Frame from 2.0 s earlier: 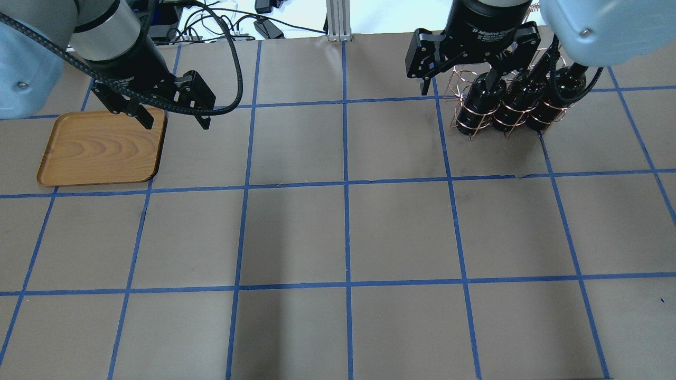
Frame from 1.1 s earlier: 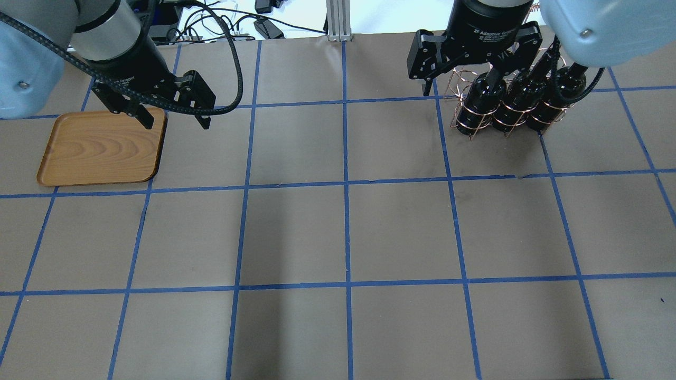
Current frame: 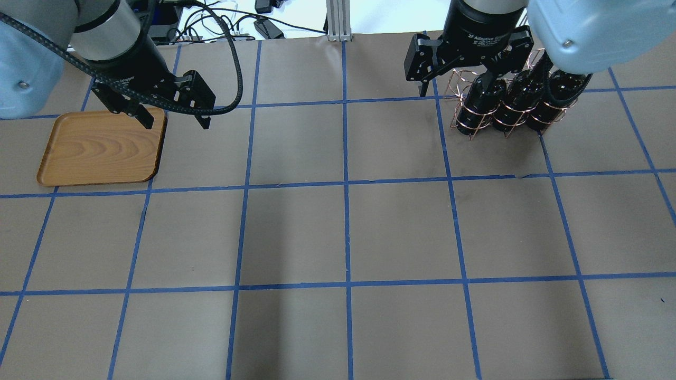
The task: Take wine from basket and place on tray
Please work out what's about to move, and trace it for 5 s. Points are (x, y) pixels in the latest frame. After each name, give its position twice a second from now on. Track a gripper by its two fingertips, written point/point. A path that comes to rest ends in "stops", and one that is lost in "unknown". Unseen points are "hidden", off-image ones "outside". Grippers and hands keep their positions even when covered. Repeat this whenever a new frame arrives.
dark wine bottle: (523, 95) (523, 95) (523, 95) (523, 95) (523, 95) (523, 95) (523, 94) (527, 87) (541, 80) (505, 103) (418, 129)
robot's right gripper: (425, 96)/(484, 95) (472, 74)/(528, 79) (527, 57)/(579, 58) (529, 64)/(576, 63) (527, 68)/(568, 66) (534, 69)/(563, 68) (545, 67)/(561, 66) (560, 47)/(577, 46) (576, 39)/(596, 39) (531, 67)/(552, 68) (428, 96)/(447, 99)

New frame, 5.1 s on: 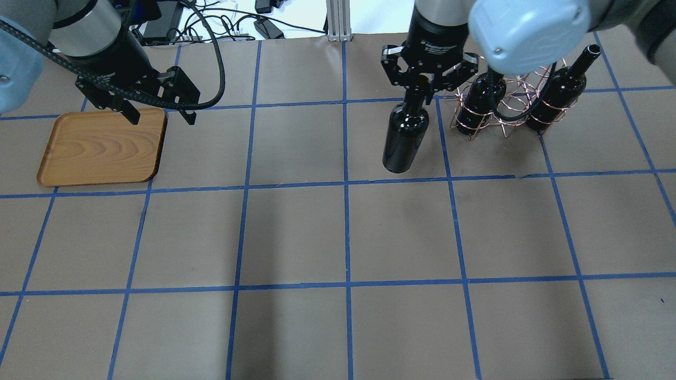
dark wine bottle: (407, 132) (342, 155) (300, 184) (288, 192) (282, 193) (276, 194) (284, 194) stops
robot's left gripper: (139, 118)/(192, 119) (117, 115)/(169, 115) (104, 113)/(157, 112) (91, 109)/(144, 110) (87, 110)/(139, 110) (88, 110)/(139, 110) (87, 109)/(139, 110) (87, 109)/(139, 110) (87, 109)/(139, 109) (89, 108)/(141, 108) (133, 105)/(186, 106)
robot's right gripper: (415, 99)/(433, 102) (323, 131)/(340, 135) (286, 156)/(303, 161) (277, 163)/(293, 168) (264, 164)/(280, 170) (262, 165)/(277, 171) (266, 166)/(282, 170) (269, 164)/(285, 168) (260, 159)/(294, 167) (272, 126)/(323, 138) (367, 84)/(426, 93)

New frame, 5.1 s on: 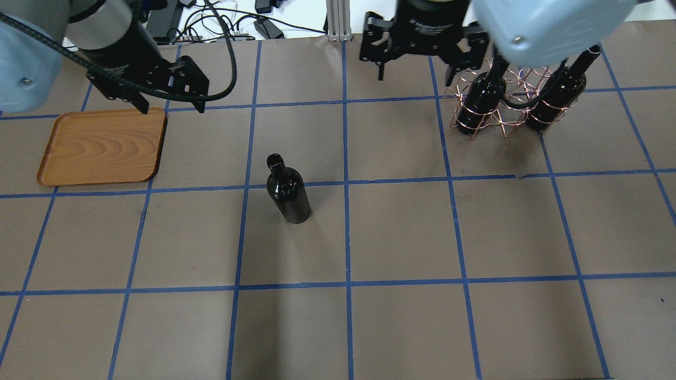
dark wine bottle: (288, 191) (288, 191) (288, 191) (288, 191) (288, 191) (286, 188) (234, 156) (177, 122) (112, 111) (85, 110) (76, 115)
robot's left gripper: (145, 107)/(198, 107) (221, 136)/(274, 137) (248, 158)/(296, 160) (253, 166)/(296, 169) (258, 169)/(292, 172) (266, 168)/(282, 169) (238, 138)/(255, 140) (143, 90)/(161, 93) (54, 74)/(70, 76) (23, 77)/(39, 80) (27, 83)/(41, 85)
robot's right gripper: (381, 80)/(441, 89) (448, 66)/(513, 75) (452, 50)/(517, 60) (449, 69)/(512, 75) (464, 74)/(531, 78) (475, 80)/(543, 85) stops

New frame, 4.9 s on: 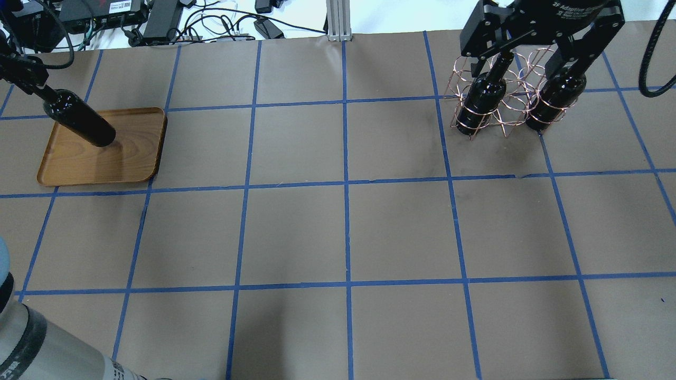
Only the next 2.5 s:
robot's left gripper: (26, 82)/(40, 85) (28, 84)/(44, 87) (13, 80)/(46, 86) (26, 63)/(74, 66) (107, 63)/(161, 64) (141, 95)/(197, 97)

